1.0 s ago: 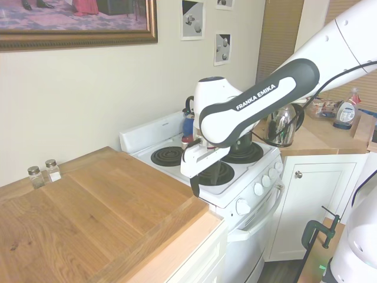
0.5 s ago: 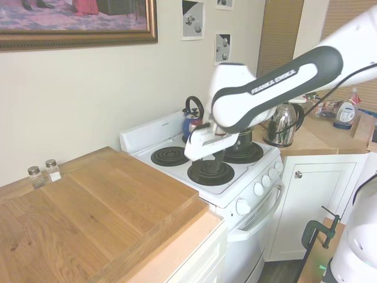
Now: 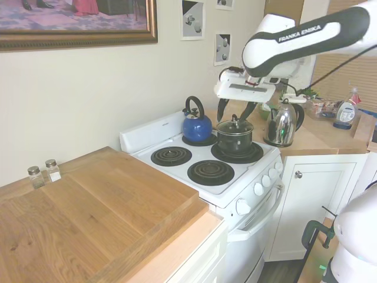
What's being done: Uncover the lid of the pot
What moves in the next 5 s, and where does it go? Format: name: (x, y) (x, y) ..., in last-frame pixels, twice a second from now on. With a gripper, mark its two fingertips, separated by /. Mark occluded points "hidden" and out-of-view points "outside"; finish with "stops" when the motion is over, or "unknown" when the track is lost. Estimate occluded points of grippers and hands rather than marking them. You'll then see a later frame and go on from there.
glass pot lid: (234, 126) (234, 126) (234, 126) (234, 126) (234, 126) (234, 126) (234, 117) (209, 129) (165, 155) (121, 182) (114, 194)
robot gripper: (219, 122)/(240, 122) (231, 109)/(251, 112) (224, 114)/(243, 116) (226, 117)/(241, 119) (229, 120)/(239, 121) (231, 121)/(236, 122) (233, 113)/(236, 114) (207, 124)/(211, 124) (162, 150)/(167, 149) (118, 176)/(124, 174) (112, 189)/(118, 186)

